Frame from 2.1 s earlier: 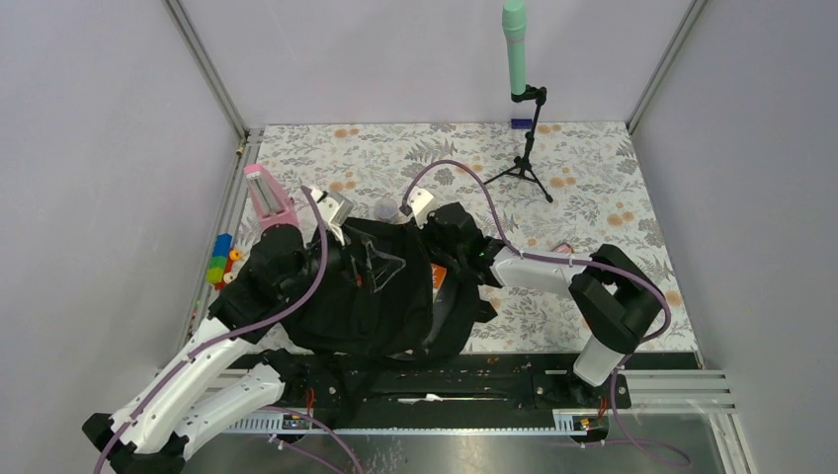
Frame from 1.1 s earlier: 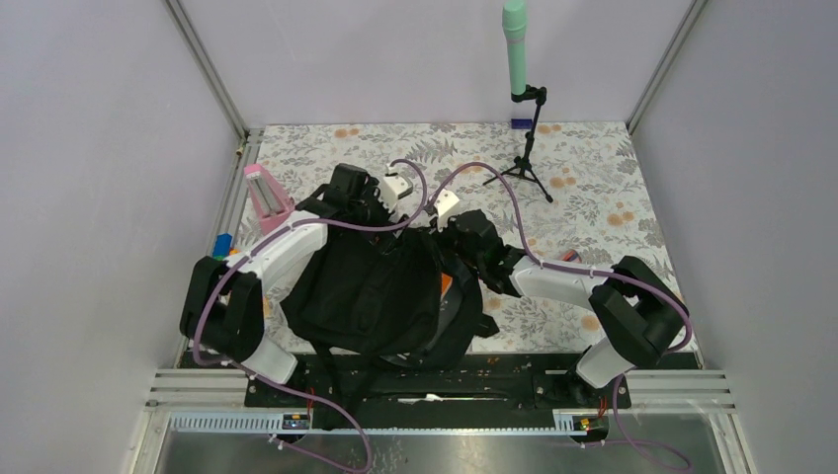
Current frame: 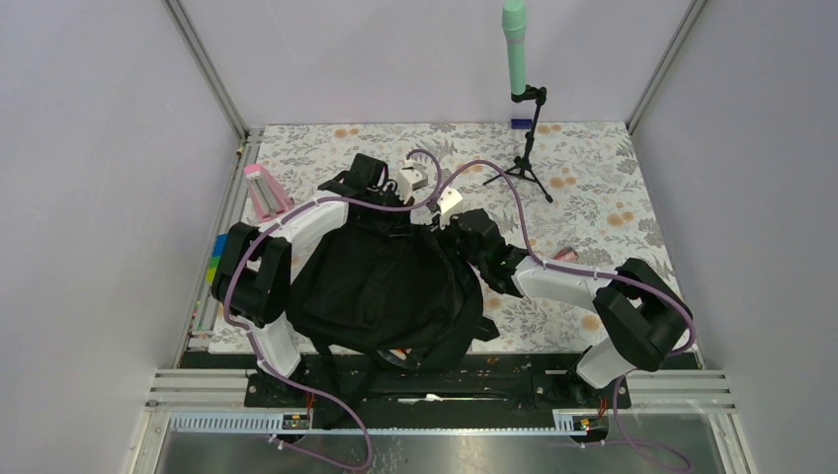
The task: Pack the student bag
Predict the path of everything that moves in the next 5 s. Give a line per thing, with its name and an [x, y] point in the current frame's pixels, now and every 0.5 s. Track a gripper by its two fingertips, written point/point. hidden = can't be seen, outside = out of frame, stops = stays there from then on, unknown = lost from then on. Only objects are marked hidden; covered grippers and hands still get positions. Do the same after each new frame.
robot's left gripper: [411, 230]/[411, 231] [407, 227]/[407, 228] [394, 219]/[395, 219] [375, 213]/[375, 213] [364, 212]/[364, 212] [347, 190]/[371, 196] [405, 186]/[423, 203] [424, 196]/[436, 210] [430, 207]/[440, 219] [434, 212]/[434, 212] [421, 198]/[421, 198]
robot's right gripper: [436, 226]/[436, 226] [449, 225]/[449, 225] [461, 229]/[461, 229] [468, 230]/[468, 230] [466, 234]/[466, 234] stops

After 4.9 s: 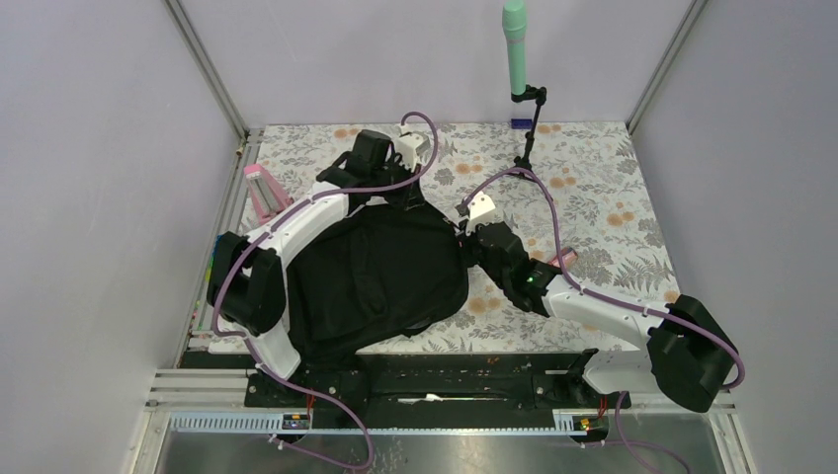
robot's left gripper: [422, 198]/[422, 198] [399, 163]/[399, 163] [415, 190]/[436, 205] [430, 253]/[454, 273] [444, 289]/[469, 311] [425, 276]/[439, 282] [408, 276]/[409, 276] [406, 279]/[407, 279] [418, 284]/[418, 284] [406, 276]/[407, 276] [402, 278]/[402, 278]
robot's right gripper: [462, 232]/[462, 232] [458, 245]/[458, 245] [471, 241]/[471, 241] [472, 239]/[499, 233] [491, 259]/[522, 257] [487, 272]/[512, 269] [461, 282]/[486, 277] [442, 278]/[471, 271] [472, 266]/[502, 261] [445, 281]/[476, 272] [448, 288]/[479, 277]

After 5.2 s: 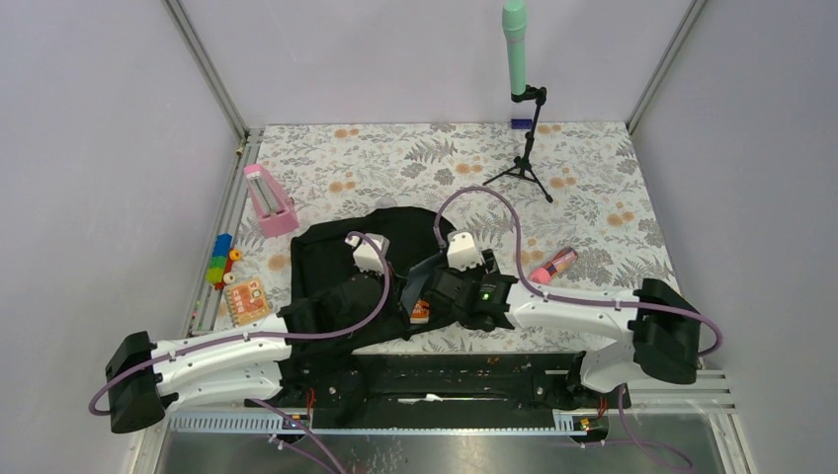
robot's left gripper: [405, 278]/[405, 278] [435, 294]/[435, 294] [430, 281]/[457, 302] [409, 233]/[442, 237] [421, 229]/[453, 227] [425, 227]/[457, 225] [428, 222]/[458, 219] [437, 222]/[451, 221] [445, 222]/[446, 222] [443, 217]/[443, 217] [439, 212]/[440, 212]
robot's right gripper: [461, 283]/[491, 274] [477, 283]/[508, 276] [470, 266]/[503, 262] [451, 249]/[472, 243] [455, 245]/[467, 242] [461, 241]/[461, 241] [463, 248]/[463, 248] [463, 260]/[463, 260] [466, 262]/[466, 262] [468, 267]/[468, 267] [469, 272]/[469, 272]

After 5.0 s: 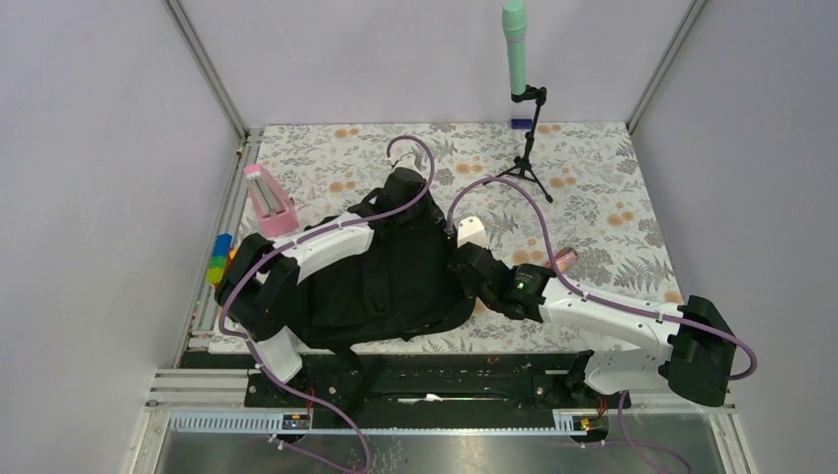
robot's left gripper: [439, 211]/[439, 211] [428, 202]/[428, 202] [413, 189]/[419, 187] [418, 190]/[446, 190] [448, 255]/[475, 259] [466, 271]/[469, 272] [468, 267]/[469, 267] [467, 258]/[467, 258] [467, 257]/[467, 257] [467, 258]/[467, 258] [462, 239]/[474, 243]
robot's right gripper: [468, 272]/[468, 272] [462, 283]/[462, 283] [465, 290]/[465, 290] [469, 295]/[469, 295] [469, 294]/[469, 294] [469, 295]/[469, 295] [464, 298]/[464, 298] [453, 310]/[453, 310] [446, 316]/[446, 316] [439, 317]/[439, 317] [434, 316]/[454, 308]

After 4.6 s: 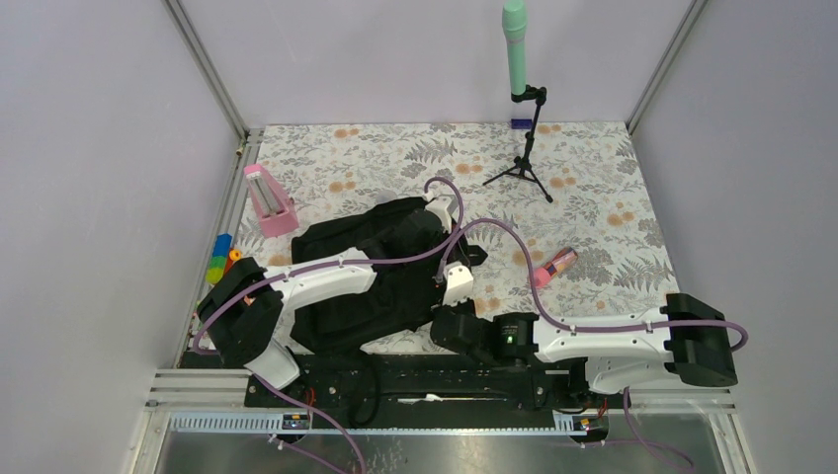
robot's left gripper: [467, 259]/[467, 259] [452, 224]/[474, 232] [428, 261]/[447, 274] [451, 327]/[465, 345] [438, 320]/[452, 330] [434, 305]/[446, 311] [441, 306]/[448, 311] [431, 304]/[442, 309] [427, 301]/[444, 308] [438, 303]/[439, 304] [429, 306]/[429, 306]
robot's right gripper: [437, 317]/[437, 317] [440, 306]/[465, 297] [464, 302]/[493, 297] [448, 309]/[471, 304] [456, 309]/[456, 309] [464, 307]/[464, 307] [464, 308]/[464, 308] [462, 309]/[462, 309] stops

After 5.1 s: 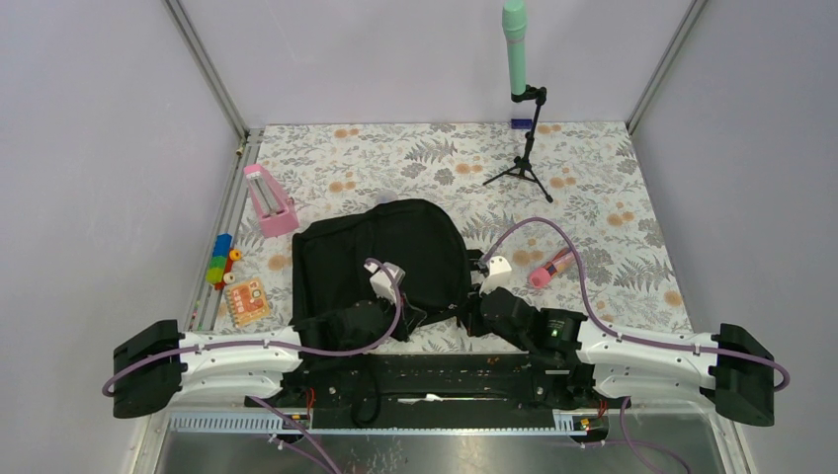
robot's left gripper: [424, 311]/[424, 311] [413, 318]/[413, 318] [393, 323]/[393, 323] [369, 319]/[370, 319] [384, 281]/[421, 287] [443, 265]/[476, 271] [468, 272]/[470, 273] [472, 259]/[472, 259] [472, 248]/[472, 248] [469, 239]/[473, 240] [433, 191]/[466, 202]
robot's right gripper: [457, 311]/[457, 311] [458, 312]/[458, 312] [458, 313]/[458, 313] [457, 313]/[457, 313] [459, 314]/[459, 314] [460, 313]/[460, 313] [462, 313]/[462, 313] [454, 313]/[454, 313] [416, 329]/[416, 329] [406, 337]/[421, 326] [454, 298]/[489, 290]

